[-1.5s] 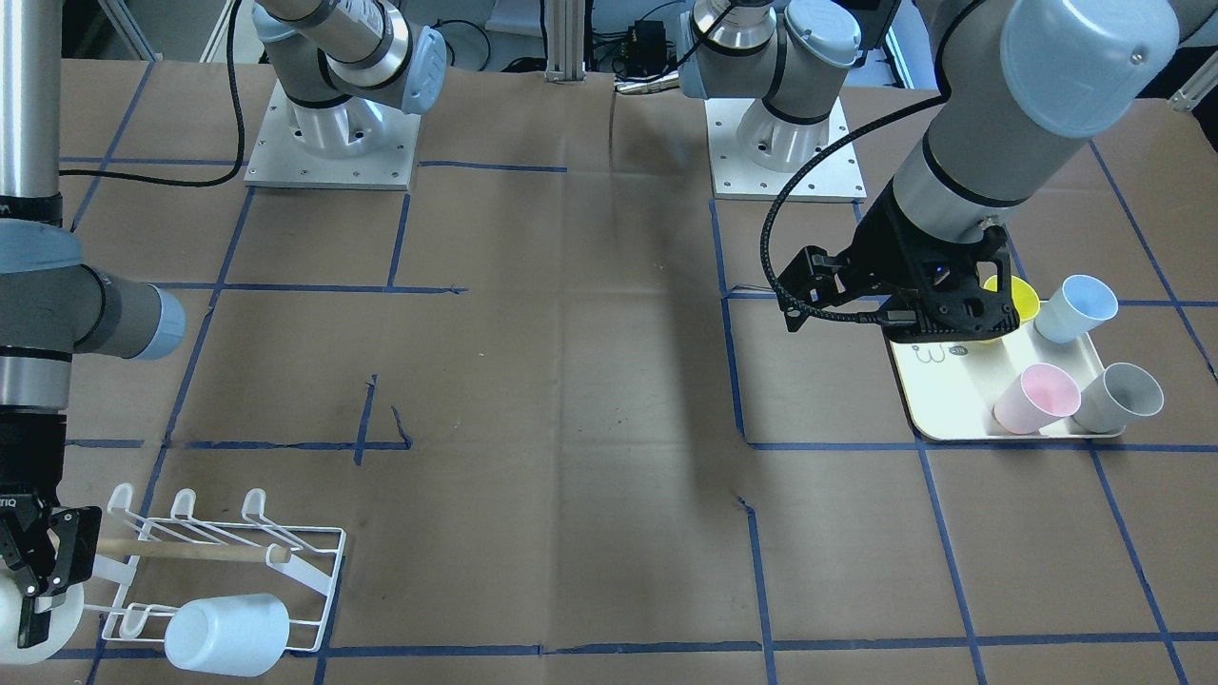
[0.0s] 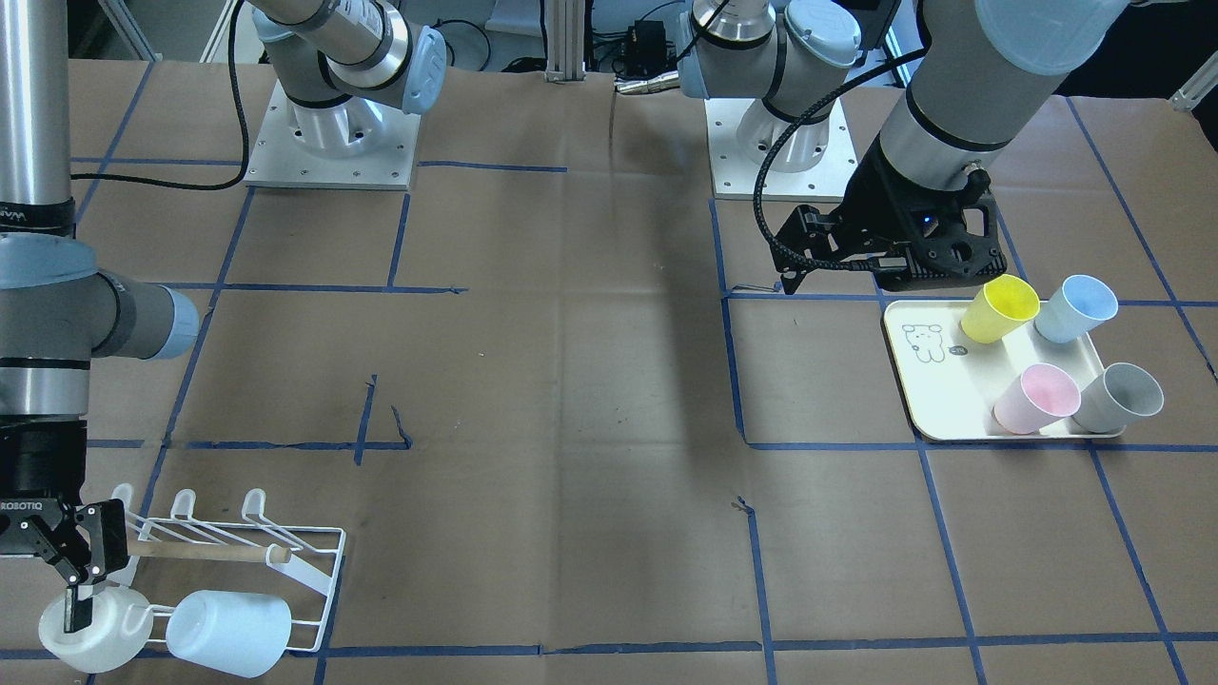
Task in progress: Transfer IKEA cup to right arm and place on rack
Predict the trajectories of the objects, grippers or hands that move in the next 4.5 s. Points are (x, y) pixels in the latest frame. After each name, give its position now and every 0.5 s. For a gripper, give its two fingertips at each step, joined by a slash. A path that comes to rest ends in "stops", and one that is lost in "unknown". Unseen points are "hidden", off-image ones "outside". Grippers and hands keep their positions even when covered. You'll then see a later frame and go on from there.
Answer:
robot's right gripper: (72, 628)/outside (32, 602)/outside (139, 503)/(40, 510) (325, 386)/(240, 399) (378, 312)/(293, 314) (342, 243)/(251, 234) (313, 212)/(217, 198) (313, 214)/(218, 200) (318, 216)/(224, 202) (321, 216)/(227, 202)

